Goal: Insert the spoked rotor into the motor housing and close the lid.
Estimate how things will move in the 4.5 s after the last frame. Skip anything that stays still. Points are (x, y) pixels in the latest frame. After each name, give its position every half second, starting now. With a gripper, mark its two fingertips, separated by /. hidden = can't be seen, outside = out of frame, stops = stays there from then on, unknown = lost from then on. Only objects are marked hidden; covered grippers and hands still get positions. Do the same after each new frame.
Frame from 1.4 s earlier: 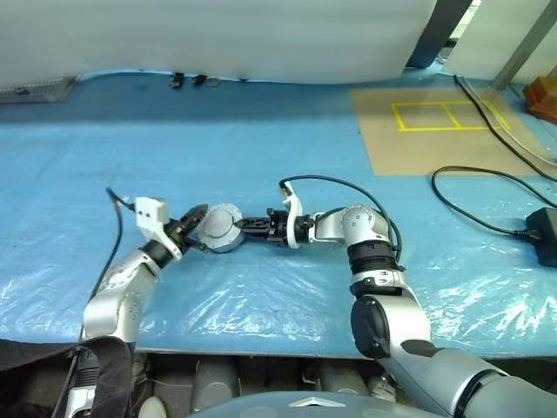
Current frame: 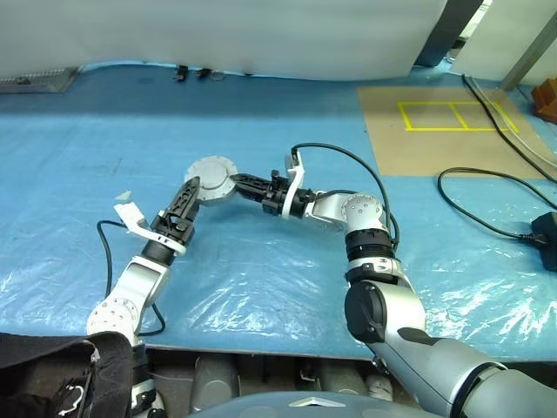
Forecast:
round silver motor housing: (211, 180) (209, 180) (208, 181) (211, 182) (190, 165) (118, 189) (105, 196) (106, 196) (103, 200) (100, 201)
left gripper: (198, 177)/(199, 196) (202, 177)/(202, 195) (204, 176)/(203, 194) (208, 177)/(206, 194) (186, 161)/(186, 178) (115, 185)/(121, 199) (100, 188)/(109, 204) (91, 189)/(103, 210) (105, 187)/(128, 205) (149, 172)/(184, 182)
right gripper: (230, 177)/(232, 189) (227, 176)/(231, 188) (227, 177)/(231, 189) (229, 173)/(233, 188) (241, 165)/(248, 184) (241, 165)/(249, 184) (239, 164)/(247, 182) (234, 172)/(242, 185) (242, 193)/(256, 188) (264, 202)/(285, 185)

